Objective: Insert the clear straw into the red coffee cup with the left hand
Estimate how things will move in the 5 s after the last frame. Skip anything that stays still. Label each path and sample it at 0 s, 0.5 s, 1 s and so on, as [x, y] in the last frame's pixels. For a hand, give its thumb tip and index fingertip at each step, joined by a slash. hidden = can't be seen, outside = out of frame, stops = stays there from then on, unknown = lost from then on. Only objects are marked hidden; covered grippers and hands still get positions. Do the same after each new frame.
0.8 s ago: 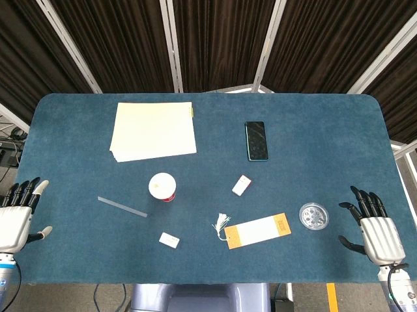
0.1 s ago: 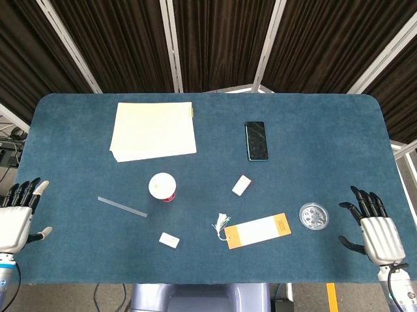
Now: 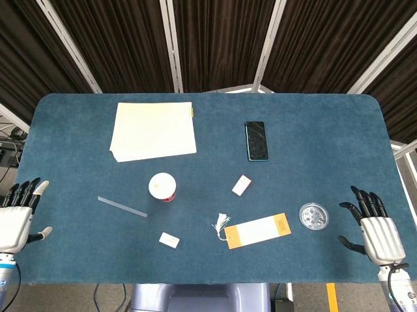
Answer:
clear straw: [123, 207] [123, 207] [123, 207] [123, 207] [123, 207] [123, 207] [123, 207] [125, 204] [133, 193] [150, 181] [163, 179]
left robot hand: [51, 228]/[48, 181] [55, 226]/[56, 185] [76, 213]/[81, 198] [101, 212]/[105, 200] [121, 212]/[126, 203] [124, 214]/[128, 206] [127, 212]/[129, 207] [128, 208]/[131, 204] [136, 197]/[138, 192] [151, 185]/[153, 179] [162, 182]/[164, 177]

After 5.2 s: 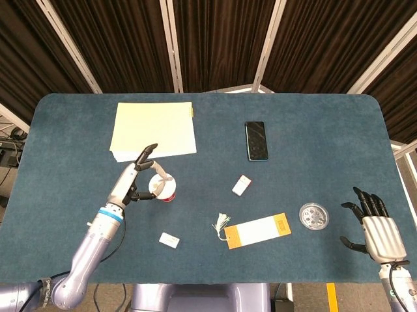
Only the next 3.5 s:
clear straw: [165, 180] [164, 182] [162, 182] [161, 182] [160, 186] [159, 188] [158, 188] [154, 187]
left robot hand: [164, 183]/[166, 177] [163, 185]/[165, 181] [160, 184]/[162, 179] [160, 184]/[162, 179] [157, 185]/[160, 162] [155, 185]/[155, 158] [153, 187]/[147, 149] [145, 191]/[140, 151]

